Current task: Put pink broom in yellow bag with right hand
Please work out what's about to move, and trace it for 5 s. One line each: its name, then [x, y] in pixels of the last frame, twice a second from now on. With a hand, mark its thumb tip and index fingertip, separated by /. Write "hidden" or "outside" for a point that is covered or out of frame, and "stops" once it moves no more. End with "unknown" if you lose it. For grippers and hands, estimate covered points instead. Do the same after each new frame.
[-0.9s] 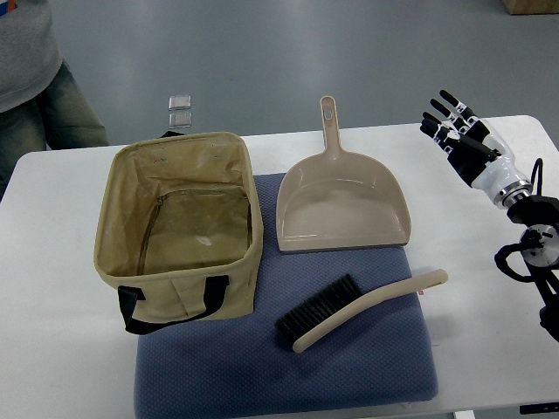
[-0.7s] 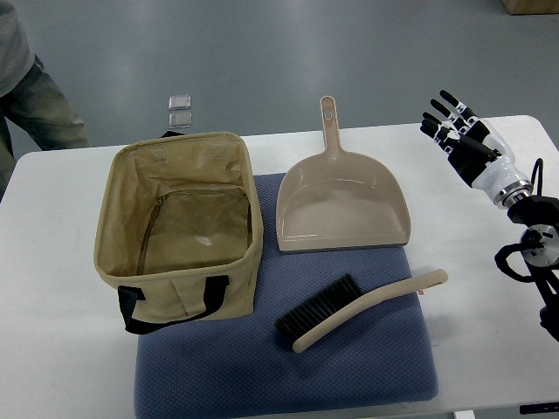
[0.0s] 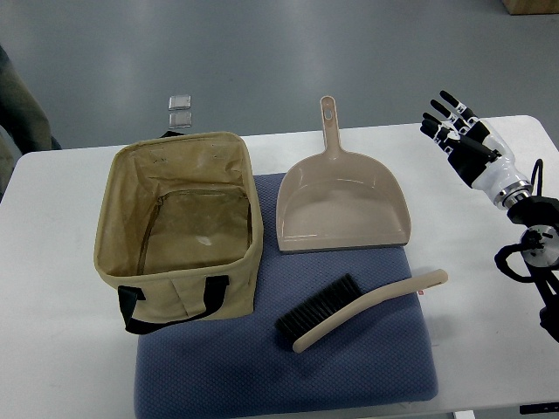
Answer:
white and black robot hand: [422, 124]/[421, 128] [421, 126]/[420, 131] [419, 129]/[418, 134] [415, 133]/[414, 135] [403, 149]/[405, 143] [377, 205]/[377, 168] [396, 269]/[358, 215] [401, 295]/[355, 251] [404, 307]/[358, 273] [403, 305]/[364, 278] [400, 298]/[375, 280]

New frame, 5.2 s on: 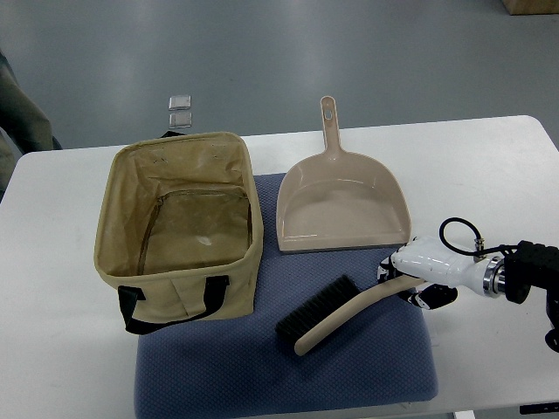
pink broom with black bristles: [351, 307] [354, 298] [360, 238] [301, 176] [227, 120] [209, 151] [201, 196] [183, 209] stops
white and black robot hand: [398, 294]/[381, 282] [399, 278]/[384, 268] [408, 217]/[395, 206] [354, 149]/[340, 137] [286, 84]/[269, 72] [263, 111]/[223, 70] [264, 142]/[207, 71] [323, 105]/[301, 31] [400, 80]/[430, 54] [414, 104]/[431, 96] [410, 120]/[424, 118]

